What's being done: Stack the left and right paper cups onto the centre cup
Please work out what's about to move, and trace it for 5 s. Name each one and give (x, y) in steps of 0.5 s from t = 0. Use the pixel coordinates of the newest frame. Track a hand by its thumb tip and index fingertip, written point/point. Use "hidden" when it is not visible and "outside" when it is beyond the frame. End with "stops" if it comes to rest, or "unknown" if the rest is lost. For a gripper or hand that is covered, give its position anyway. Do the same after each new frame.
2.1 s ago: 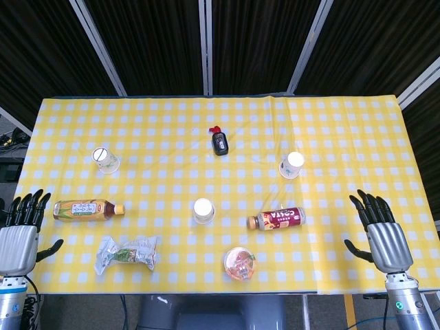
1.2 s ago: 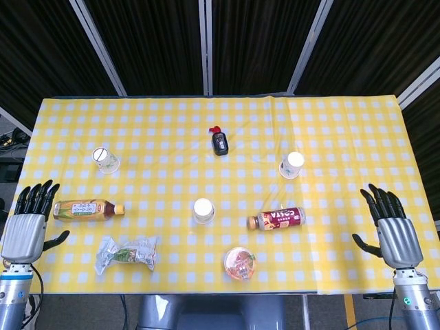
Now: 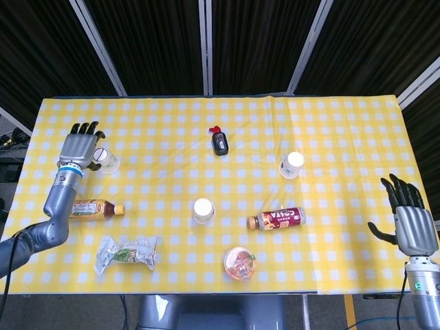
white paper cup with a line on its base: (106, 161) (106, 161) (106, 160) (120, 159) (162, 175) (199, 200) (201, 205) (203, 209) stops
left robot hand: (100, 166)/(104, 137) (101, 166)/(104, 142) (101, 165)/(104, 144) (114, 163)/(119, 145) (154, 179)/(164, 161) (189, 203)/(203, 187) (189, 210)/(208, 186) (182, 217)/(207, 176) (152, 214)/(165, 168) (99, 219)/(94, 171) (89, 216)/(81, 167)
right robot hand: (369, 223)/(382, 179) (373, 221)/(387, 177) (372, 222)/(386, 177) (372, 222)/(387, 177) (374, 222)/(390, 177) (377, 220)/(395, 175) (379, 220)/(397, 175) (377, 221)/(394, 177) (366, 220)/(379, 175) (332, 203)/(335, 161) (284, 184)/(277, 154)

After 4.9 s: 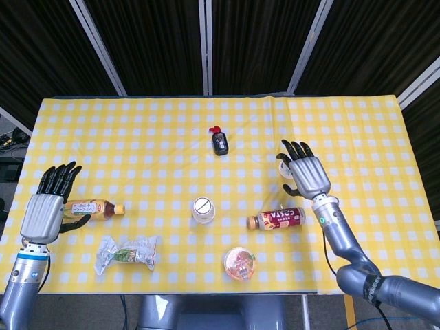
white paper cup with a plain base: (291, 166) (291, 166) (291, 166) (286, 164) (260, 171) (227, 190) (211, 203) (209, 206) stops
right robot hand: (284, 186)/(277, 157) (284, 177)/(279, 144) (295, 174)/(291, 146) (292, 171)/(288, 148) (270, 177)/(264, 157) (239, 198)/(229, 176) (224, 211)/(211, 190) (221, 214)/(208, 193) (220, 213)/(208, 192) (223, 211)/(209, 185) (229, 209)/(212, 174)

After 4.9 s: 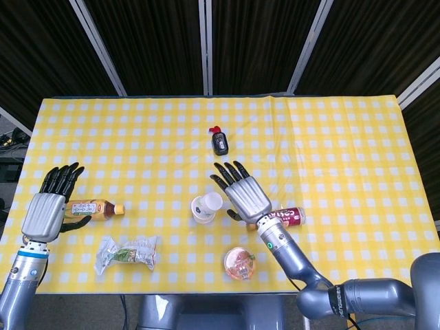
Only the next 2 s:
right robot hand: (228, 211)/(211, 177) (230, 202)/(214, 161) (213, 206)/(197, 164) (207, 203)/(191, 161) (203, 201)/(188, 159)

